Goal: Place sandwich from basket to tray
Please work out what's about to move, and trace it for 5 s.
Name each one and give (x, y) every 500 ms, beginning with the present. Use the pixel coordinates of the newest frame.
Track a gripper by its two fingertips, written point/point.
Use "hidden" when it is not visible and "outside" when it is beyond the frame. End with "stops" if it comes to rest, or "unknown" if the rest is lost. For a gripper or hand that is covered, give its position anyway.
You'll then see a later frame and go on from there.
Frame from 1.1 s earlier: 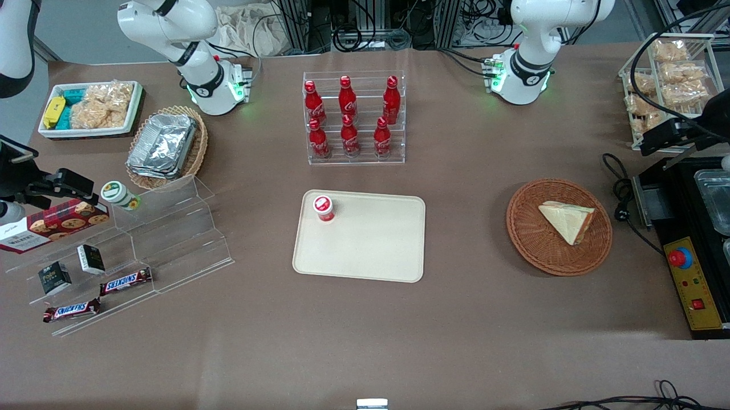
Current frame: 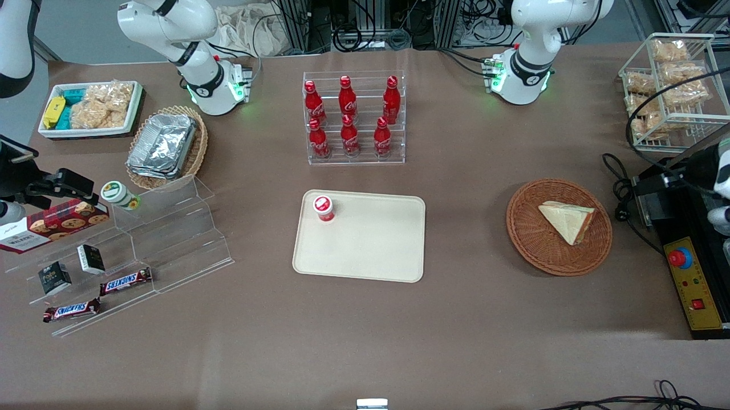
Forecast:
triangular sandwich: (568, 220) (568, 220) (568, 220) (568, 220) (588, 217) (603, 174) hidden hidden hidden (411, 220) (405, 222)
gripper: (636, 198)/(674, 189) (599, 217)/(629, 208) (575, 227)/(602, 217) (571, 230)/(587, 223) (590, 230)/(599, 226) (617, 184)/(625, 182) (528, 152)/(537, 149) (445, 182)/(452, 180) (413, 215)/(419, 214) (401, 227)/(408, 227) (390, 235)/(413, 232)

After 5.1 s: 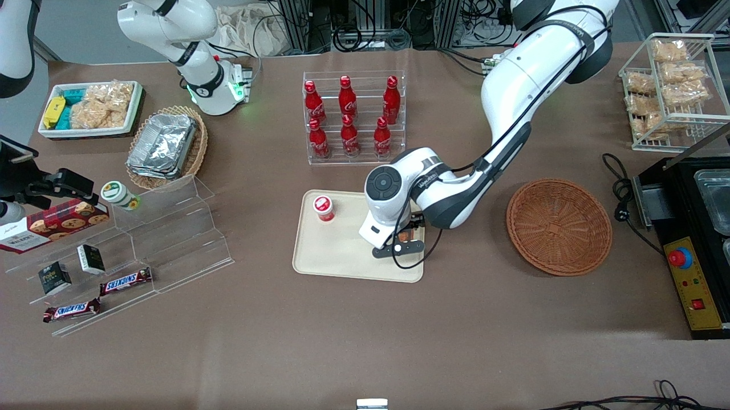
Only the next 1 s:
gripper: (388, 237)/(414, 233) (417, 233)/(452, 219) (490, 217)/(528, 195)

